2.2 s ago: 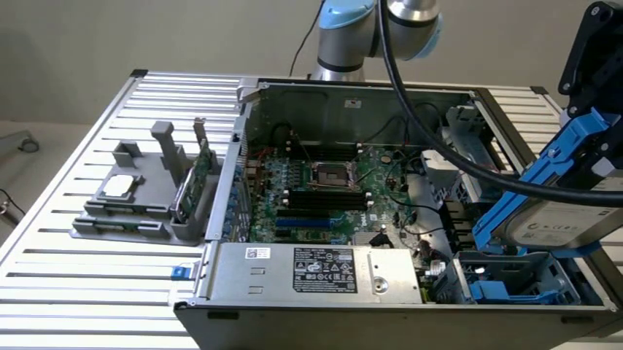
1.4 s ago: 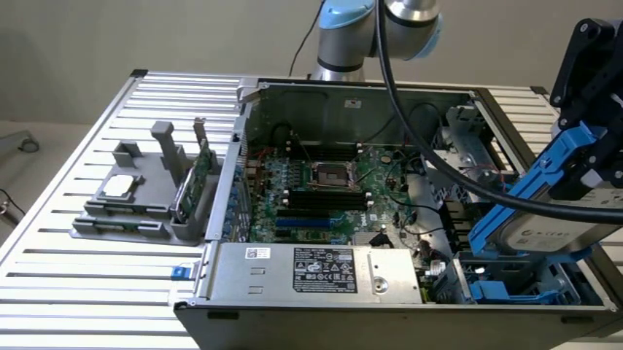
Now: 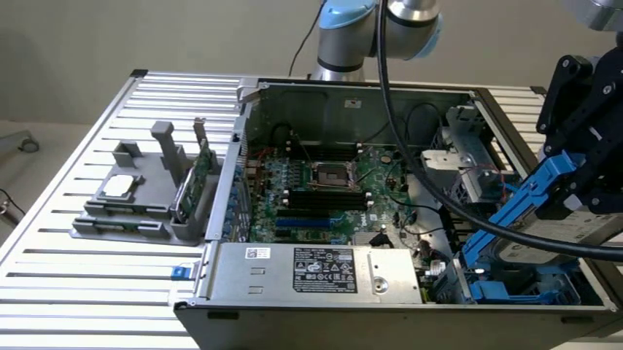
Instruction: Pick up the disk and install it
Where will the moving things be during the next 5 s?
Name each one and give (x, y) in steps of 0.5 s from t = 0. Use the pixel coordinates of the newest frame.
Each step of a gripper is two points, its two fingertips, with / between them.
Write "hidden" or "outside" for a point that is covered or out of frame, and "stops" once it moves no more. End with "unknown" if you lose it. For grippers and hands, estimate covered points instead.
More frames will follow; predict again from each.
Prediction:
hard disk in blue caddy: (547, 221) (546, 223) (545, 224) (544, 226) (544, 227) (543, 227) (543, 229) (542, 230) stops
gripper: (534, 191)/(546, 213) (531, 196)/(543, 219) (531, 199)/(543, 222) (530, 199)/(543, 222) (530, 199)/(543, 222) (530, 199)/(543, 222) (529, 201)/(541, 224) (528, 203)/(541, 225) stops

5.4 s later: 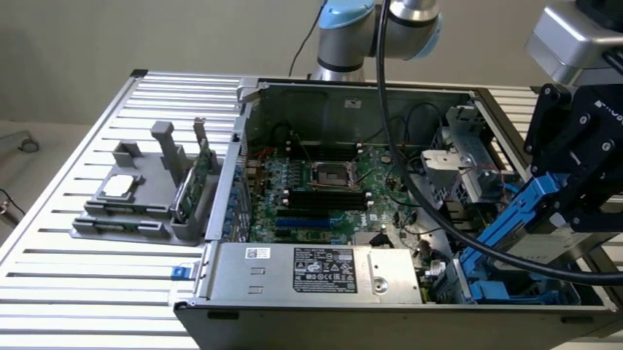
hard disk in blue caddy: (538, 234) (537, 236) (535, 237) (534, 239) (532, 241) (523, 252) (513, 265) (504, 275) stops
gripper: (524, 206)/(536, 228) (522, 207)/(534, 229) (521, 209)/(532, 230) (519, 210)/(530, 232) (517, 211)/(528, 233) (516, 212)/(527, 234) (513, 206)/(531, 240) (512, 203)/(533, 243) (512, 202)/(533, 243) (516, 197)/(538, 238) (521, 203)/(535, 228)

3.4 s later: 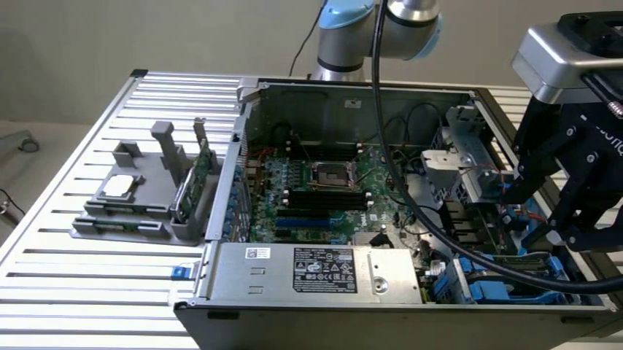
gripper: (512, 203)/(533, 243) (512, 203)/(533, 243) (515, 198)/(537, 239) (520, 201)/(537, 231) (532, 212)/(536, 220) (553, 215)/(553, 216) (553, 215)/(553, 216) (553, 215)/(554, 216) (553, 215)/(554, 216) (549, 208)/(558, 223) (545, 200)/(563, 231)

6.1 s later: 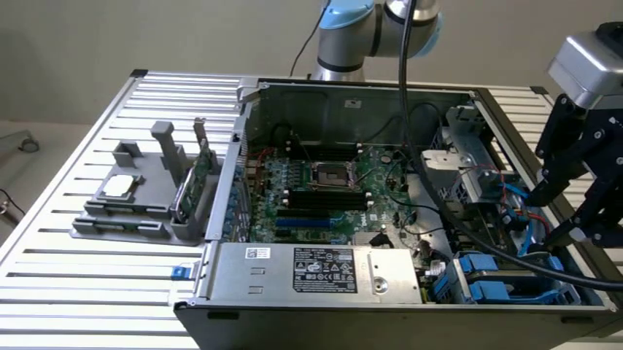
gripper: (534, 205)/(554, 240) (526, 204)/(545, 237) (518, 201)/(535, 233) (516, 198)/(533, 229) (521, 200)/(538, 230) (526, 204)/(544, 234) (526, 205)/(545, 235) (526, 205)/(543, 235) (526, 205)/(541, 234) stops

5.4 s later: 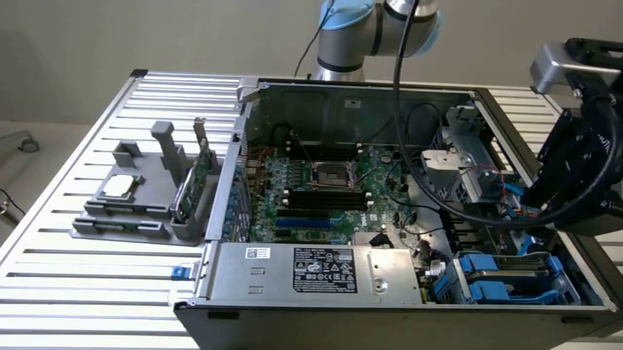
gripper: (529, 204)/(536, 232) (531, 205)/(534, 231) (532, 205)/(532, 231) (533, 205)/(530, 230) (534, 206)/(528, 229) (536, 206)/(526, 228) (537, 207)/(524, 227) (538, 208)/(523, 226) (540, 208)/(522, 224) stops

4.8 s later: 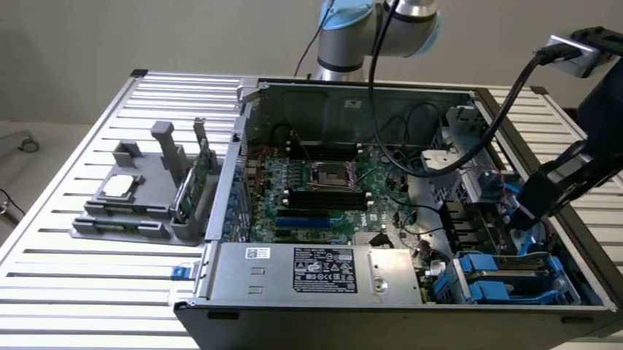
gripper: (542, 209)/(520, 222) (549, 204)/(525, 216) (553, 201)/(528, 211) (554, 201)/(527, 210) (553, 201)/(525, 208) (551, 203)/(521, 208) (549, 206)/(518, 209) (548, 209)/(516, 210) (548, 213)/(514, 211) stops

